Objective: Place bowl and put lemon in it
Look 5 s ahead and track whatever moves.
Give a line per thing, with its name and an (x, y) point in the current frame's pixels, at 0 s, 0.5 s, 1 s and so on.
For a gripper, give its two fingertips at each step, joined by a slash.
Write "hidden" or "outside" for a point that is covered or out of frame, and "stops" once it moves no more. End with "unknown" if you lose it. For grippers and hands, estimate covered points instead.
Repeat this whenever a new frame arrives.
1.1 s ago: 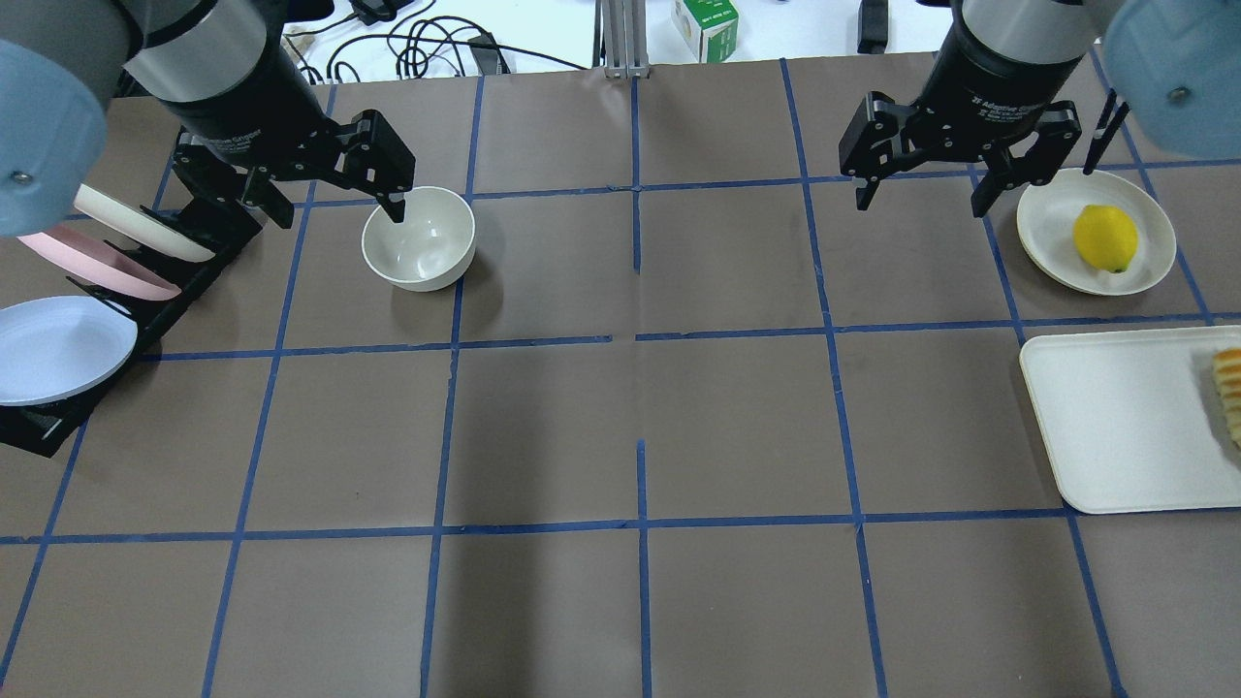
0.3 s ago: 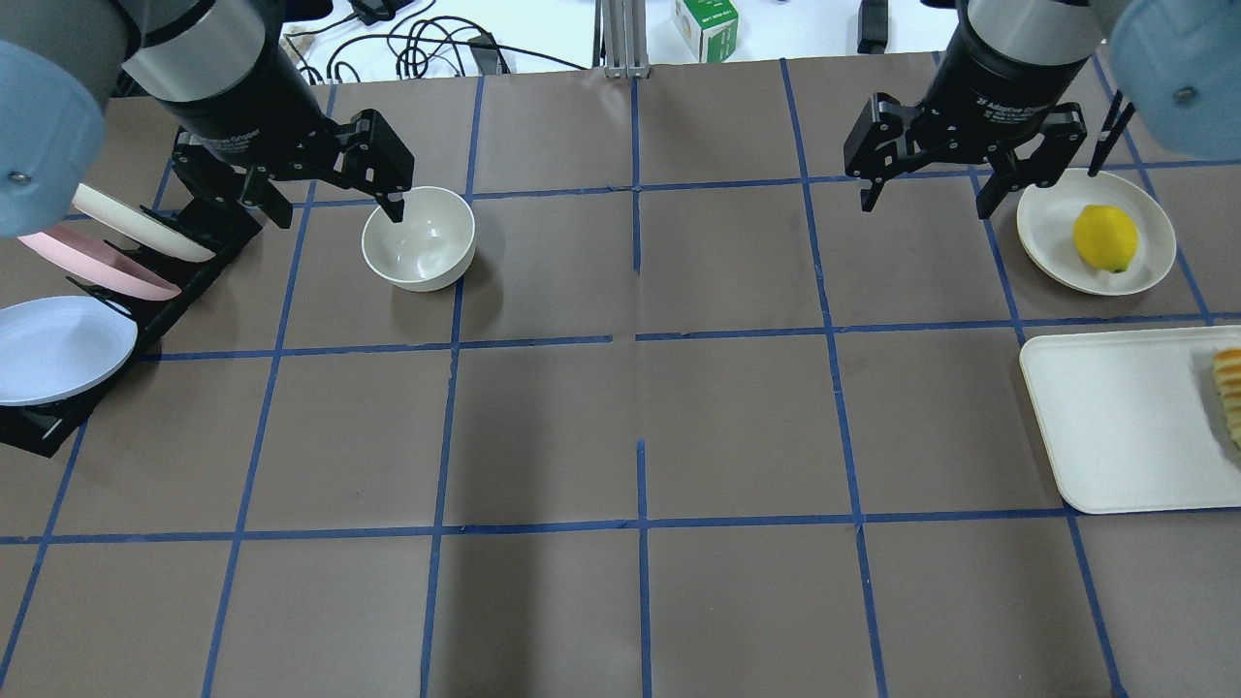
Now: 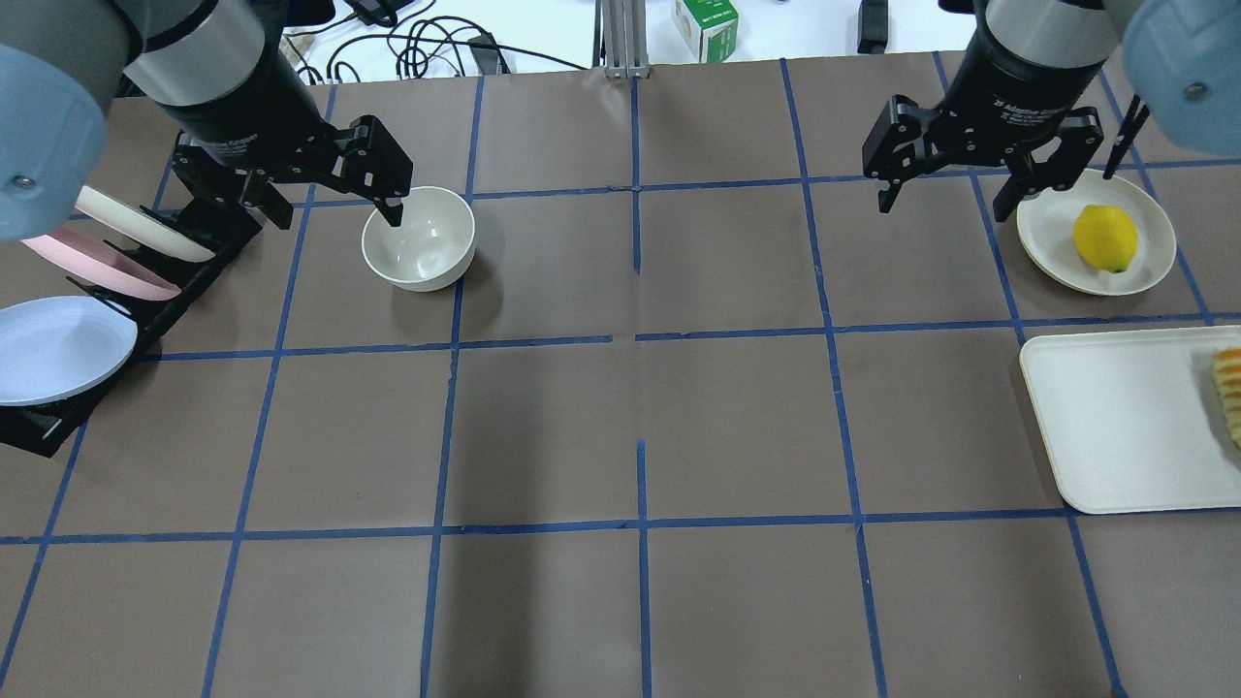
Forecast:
white bowl: (419, 239) (419, 239) (419, 239) (419, 239) (421, 239) (427, 240) (436, 238) (463, 224) (572, 253) (646, 302) (639, 310)
yellow lemon: (1105, 239) (1105, 239) (1105, 239) (1105, 239) (1105, 239) (1105, 239) (1106, 239) (1109, 239) (1121, 234) (1122, 207) (1083, 180)
robot's left gripper: (294, 222)/(393, 217) (269, 226)/(355, 217) (315, 248)/(384, 240) (345, 255)/(407, 248) (361, 262)/(406, 257) (382, 257)/(382, 257) (390, 247)/(390, 247) (417, 238)/(417, 238) (544, 258)/(544, 258) (593, 324)/(593, 324) (571, 329)/(581, 327)
robot's right gripper: (888, 205)/(993, 214) (1007, 196)/(1108, 199) (1112, 193)/(1199, 182) (1129, 207)/(1202, 186) (1106, 223)/(1171, 200) (1100, 234)/(1163, 212) (1096, 240)/(1159, 221) (1090, 247)/(1147, 233) (1092, 249)/(1136, 239) (1105, 218)/(1154, 208) (1039, 180)/(1096, 178)

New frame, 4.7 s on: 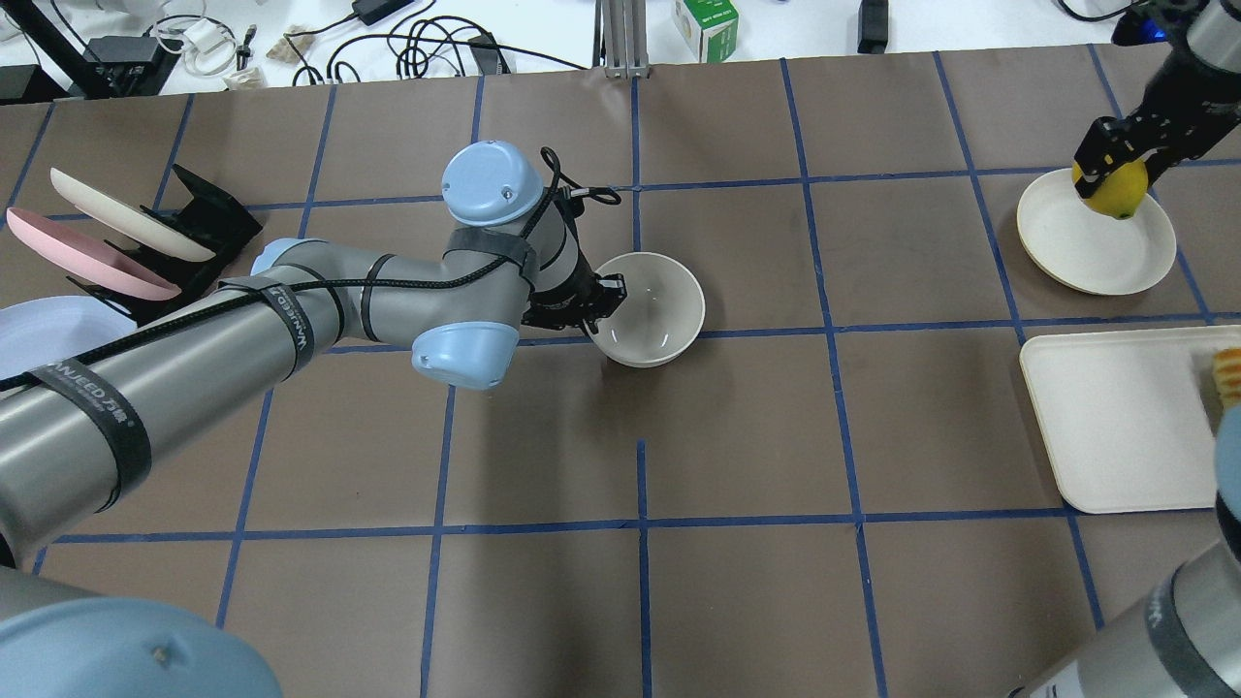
yellow lemon: (1111, 184) (1059, 175) (909, 191) (771, 211) (721, 239) (670, 267) (638, 288) (630, 298) (620, 314) (635, 315) (640, 316)
robot's left gripper: (592, 327)/(592, 327) (545, 330)/(583, 321) (479, 303)/(561, 292) (355, 241)/(453, 242) (291, 237)/(394, 231) (294, 215)/(397, 205) stops
robot's right gripper: (1084, 194)/(1137, 186) (979, 175)/(1040, 176) (820, 189)/(882, 197) (722, 219)/(782, 230) (657, 252)/(713, 261) (626, 278)/(678, 284) (610, 298)/(660, 302) (606, 305)/(656, 309) (598, 298)/(668, 302) (653, 260)/(729, 264) (791, 204)/(883, 212)

